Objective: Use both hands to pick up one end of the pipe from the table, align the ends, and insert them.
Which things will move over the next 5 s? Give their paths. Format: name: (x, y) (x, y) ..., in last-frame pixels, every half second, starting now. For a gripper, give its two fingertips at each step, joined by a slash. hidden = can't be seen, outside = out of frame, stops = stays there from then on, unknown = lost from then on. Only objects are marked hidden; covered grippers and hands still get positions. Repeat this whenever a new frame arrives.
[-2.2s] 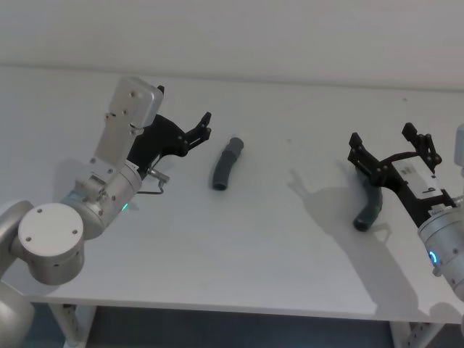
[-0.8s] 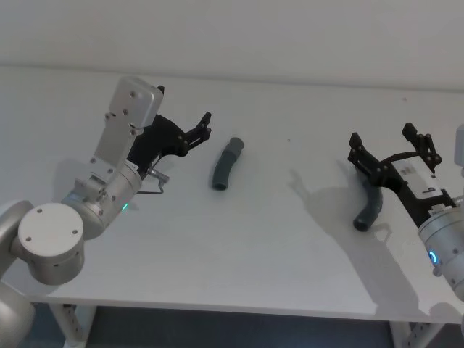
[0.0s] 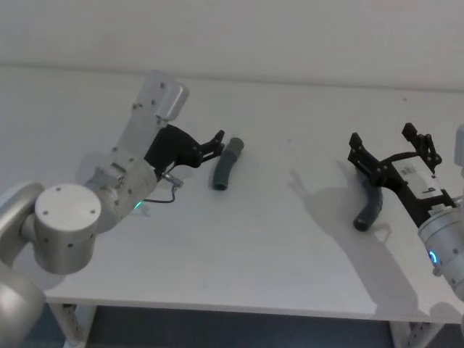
gray pipe with white connector: (228, 161) (228, 161) (228, 161) (227, 159) (223, 155) stops
left gripper: (176, 105)/(222, 132) (187, 118)/(229, 144) (193, 127)/(233, 152) (195, 130)/(235, 155) (199, 133)/(239, 158) (201, 134)/(240, 157) (203, 132)/(242, 154) (210, 134)/(243, 154) (218, 138)/(242, 152) (223, 141)/(239, 150) (223, 141)/(239, 150)
right gripper: (355, 134)/(408, 125) (355, 134)/(408, 125) (355, 134)/(408, 125) (355, 134)/(408, 125) (355, 134)/(408, 125) (355, 134)/(408, 125) (355, 134)/(408, 125) (355, 134)/(408, 125) (355, 134)/(408, 125) (354, 135)/(408, 125) (352, 144)/(405, 133)

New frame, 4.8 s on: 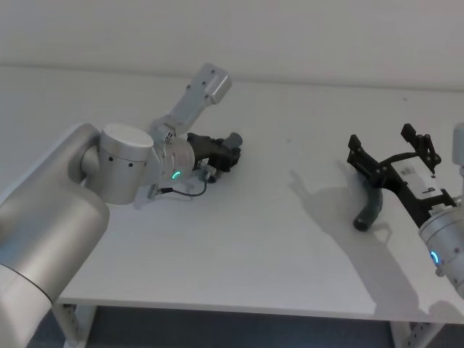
curved gray pipe: (372, 194) (372, 194) (372, 194) (372, 194) (372, 194) (372, 194) (372, 194) (372, 194) (373, 195) (373, 196) (365, 185)
right gripper: (353, 136)/(407, 125) (351, 156)/(404, 144) (349, 173)/(401, 161) (349, 177)/(400, 169) (349, 182)/(399, 176) (350, 186)/(399, 180) (350, 188)/(399, 183) (353, 190)/(398, 187) (361, 191)/(387, 189) (365, 193)/(384, 190) (359, 183)/(377, 179)

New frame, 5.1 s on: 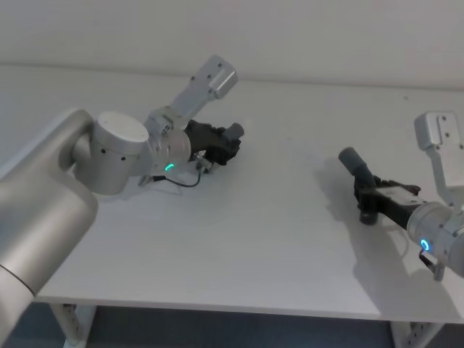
gray pipe with white connector: (223, 144) (219, 129) (224, 126) (229, 123) (237, 126) (245, 129) (253, 132) (259, 134) (264, 134) (267, 137) (267, 143)
curved gray pipe: (362, 183) (352, 159) (348, 154) (344, 149) (347, 153) (350, 158) (351, 160) (353, 161) (354, 159) stops
left gripper: (225, 130)/(239, 142) (221, 115)/(234, 130) (230, 113)/(240, 130) (239, 110)/(246, 130) (247, 113)/(252, 134) (255, 115)/(259, 138) (264, 117)/(266, 141) (271, 119)/(272, 143) (276, 120)/(277, 144) (279, 123)/(280, 147) (280, 129)/(280, 153)
right gripper: (357, 181)/(375, 177) (344, 159)/(360, 152) (338, 156)/(352, 144) (331, 153)/(345, 137) (336, 160)/(347, 142) (340, 166)/(349, 147) (342, 168)/(351, 149) (343, 168)/(352, 150) (344, 167)/(354, 148) stops

